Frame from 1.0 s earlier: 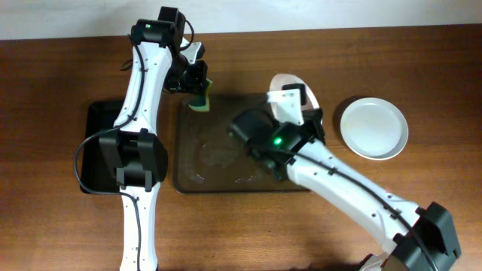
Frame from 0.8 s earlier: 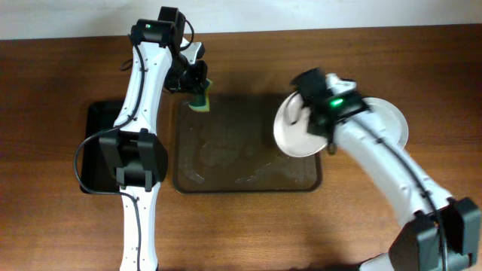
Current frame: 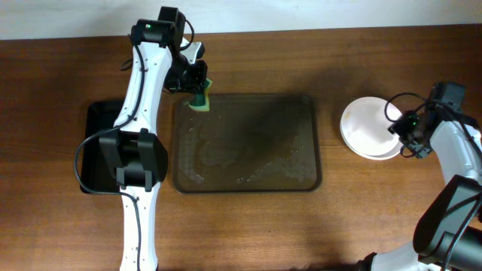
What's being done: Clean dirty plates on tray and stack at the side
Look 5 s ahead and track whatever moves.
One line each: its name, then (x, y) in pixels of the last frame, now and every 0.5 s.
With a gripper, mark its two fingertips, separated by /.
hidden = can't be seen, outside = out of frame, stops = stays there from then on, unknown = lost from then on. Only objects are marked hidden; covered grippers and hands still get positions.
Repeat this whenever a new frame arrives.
green and yellow sponge: (201, 96) (166, 106) (146, 119) (129, 130) stops
robot's left gripper: (203, 91)/(203, 91) (139, 97)/(139, 97) (120, 118)/(120, 118) (108, 109)/(146, 99) (116, 92)/(156, 84) (117, 92)/(157, 84) (117, 92)/(157, 84) (117, 92)/(157, 84) (117, 92)/(156, 84) (102, 80)/(149, 81) (116, 162)/(160, 165)
robot's right gripper: (395, 129)/(410, 144) (344, 122)/(367, 135) (337, 120)/(362, 132) (344, 114)/(373, 125) (384, 123)/(434, 135) (400, 116)/(452, 128) (356, 151)/(397, 152) (343, 162)/(381, 163) stops

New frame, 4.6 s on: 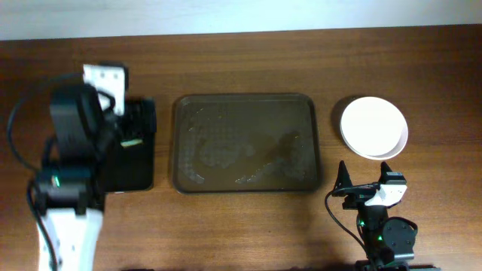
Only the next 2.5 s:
robot's left gripper: (102, 99)/(149, 101) (118, 168)/(161, 171) (121, 171)/(163, 174) stops

